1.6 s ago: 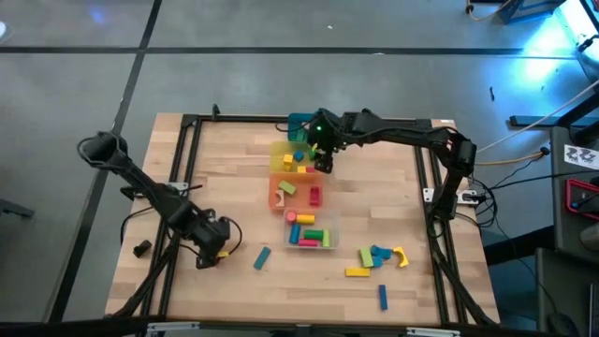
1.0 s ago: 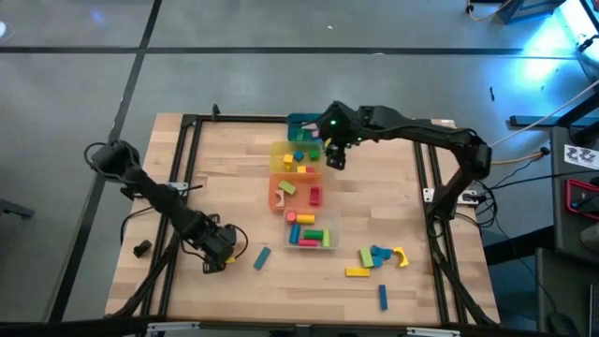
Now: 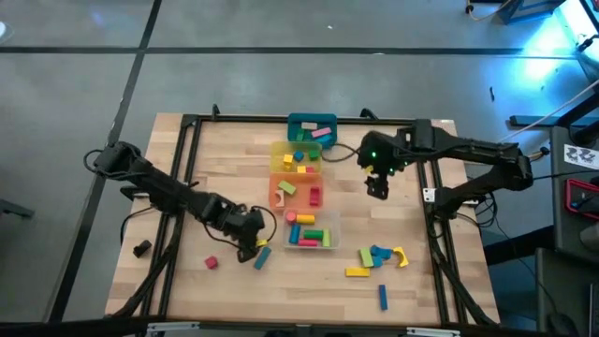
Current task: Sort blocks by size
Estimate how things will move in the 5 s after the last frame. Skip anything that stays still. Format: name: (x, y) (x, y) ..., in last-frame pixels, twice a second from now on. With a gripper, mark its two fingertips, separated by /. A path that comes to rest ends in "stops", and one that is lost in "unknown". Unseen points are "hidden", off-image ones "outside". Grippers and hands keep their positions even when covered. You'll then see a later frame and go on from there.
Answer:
red arch block: hidden hidden (285, 185) (293, 187) (295, 192) (293, 198) stops
robot's left gripper: (256, 237)/(258, 244) (291, 198)/(291, 206) (291, 178)/(292, 187) (294, 181)/(296, 189) (298, 181)/(300, 192) (302, 178)/(304, 190) (304, 177)/(306, 189) (304, 177)/(305, 189) (304, 177)/(305, 189) (304, 177)/(305, 189) (300, 173)/(302, 185)
robot's right gripper: (366, 183)/(369, 166) (370, 207)/(374, 190) (379, 227)/(383, 210) (370, 235)/(374, 219) (370, 235)/(374, 219) (374, 243)/(378, 227) (383, 259)/(386, 241) (385, 258)/(390, 242) (386, 260)/(391, 244) (385, 259)/(387, 251) (384, 252)/(386, 243)

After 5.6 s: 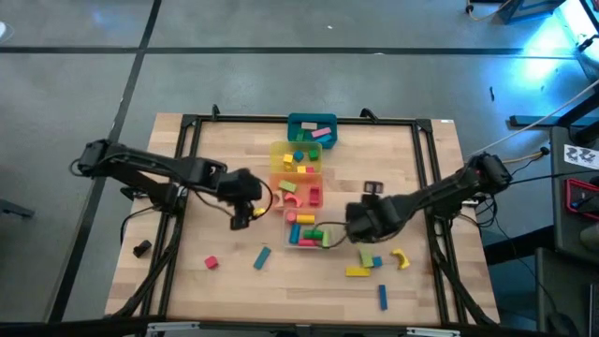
long teal block: (262, 257) (262, 257) (262, 257) hidden hidden hidden hidden hidden (285, 183) (303, 131) (302, 131)
robot's left gripper: (258, 199)/(258, 211) (253, 222)/(254, 234) (261, 245)/(263, 256) (263, 260)/(266, 272) (257, 256)/(264, 265) (257, 255)/(264, 263) (258, 253)/(262, 256) (264, 243)/(267, 246) (280, 188)/(283, 192) (302, 133)/(305, 137) (298, 127)/(301, 131)
robot's right gripper: (362, 212)/(364, 203) (314, 201)/(313, 192) (306, 194)/(305, 183) (309, 184)/(308, 172) (316, 176)/(314, 164) (317, 176)/(314, 164) (337, 166)/(335, 154) (361, 153)/(362, 140) (363, 152)/(365, 139) (359, 162)/(361, 149) (355, 175)/(359, 164)

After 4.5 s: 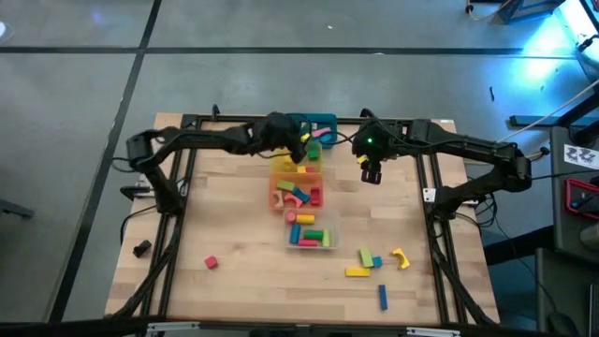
robot's left gripper: (302, 133)/(305, 137) (298, 127)/(301, 131) (299, 124)/(302, 128) (299, 124)/(302, 128) (298, 123)/(304, 130) (298, 124)/(303, 131) (297, 125)/(302, 132) (296, 125)/(301, 133) (296, 126)/(301, 133) (300, 118)/(305, 126) (288, 122)/(292, 131)
robot's right gripper: (359, 162)/(361, 149) (355, 175)/(359, 164) (354, 193)/(358, 182) (356, 213)/(360, 201) (367, 234)/(375, 225) (372, 271)/(382, 263) (370, 307)/(379, 298) (376, 299)/(389, 294) (378, 298)/(390, 293) (376, 299)/(386, 295) (377, 289)/(380, 287)

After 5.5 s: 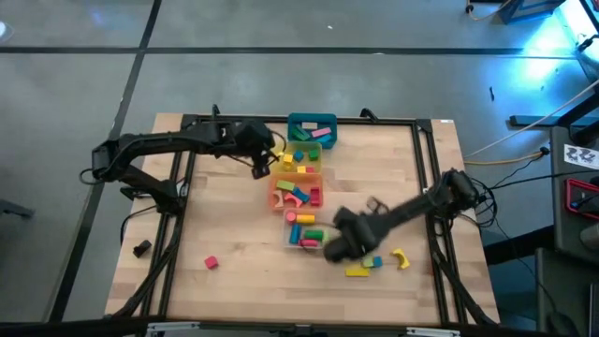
robot's left gripper: (269, 144)/(272, 154) (238, 173)/(241, 183) (224, 200)/(230, 208) (211, 233)/(219, 239) (214, 258)/(220, 267) (211, 257)/(217, 266) (209, 258)/(215, 267) (208, 259)/(213, 269) (206, 255)/(211, 264) (210, 258)/(212, 265) (253, 252)/(255, 259)
robot's right gripper: (360, 227)/(362, 224) (340, 155)/(341, 151) (314, 124)/(315, 120) (315, 127)/(316, 123) (314, 129)/(318, 120) (316, 131)/(321, 121) (318, 131)/(322, 121) (318, 131)/(322, 121) (319, 131)/(322, 121) (326, 128)/(330, 117) (355, 137)/(359, 125)

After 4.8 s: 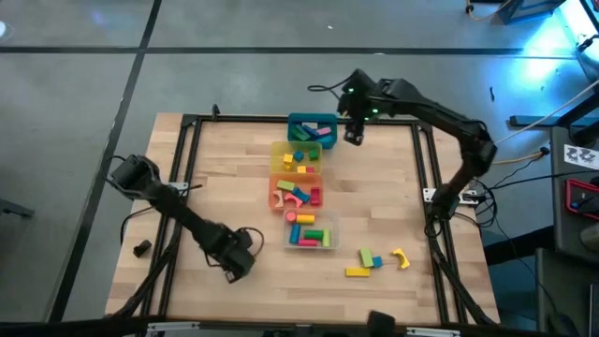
red cube: hidden (285, 223) (289, 177) (293, 150) (297, 152) stops
robot's left gripper: (228, 254)/(231, 261) (283, 231)/(283, 238) (294, 170)/(295, 177) (293, 146)/(295, 153) (294, 145)/(297, 154) (293, 145)/(297, 155) (293, 144)/(297, 155) (293, 144)/(297, 155) (294, 143)/(297, 155) (284, 132)/(288, 145) (250, 133)/(254, 146)
robot's right gripper: (345, 129)/(349, 117) (359, 161)/(363, 150) (367, 191)/(373, 179) (381, 197)/(388, 186) (357, 222)/(365, 215) (358, 240)/(368, 235) (361, 256)/(372, 252) (358, 257)/(368, 252) (355, 245)/(361, 242) (339, 208)/(345, 202) (311, 187)/(316, 180)

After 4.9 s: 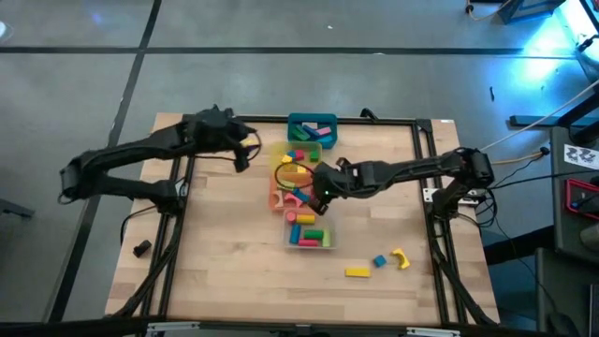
robot's left gripper: (258, 131)/(262, 144) (229, 143)/(234, 155) (221, 154)/(224, 167) (230, 164)/(232, 175) (239, 175)/(239, 187) stops
robot's right gripper: (316, 189)/(321, 182) (299, 189)/(304, 182) (297, 194)/(303, 185) (326, 217)/(330, 206) (350, 259)/(352, 247) (352, 276)/(354, 264) (357, 275)/(359, 263) (357, 280)/(357, 269) (355, 273)/(356, 266) (344, 239)/(345, 232) (329, 167)/(329, 160)

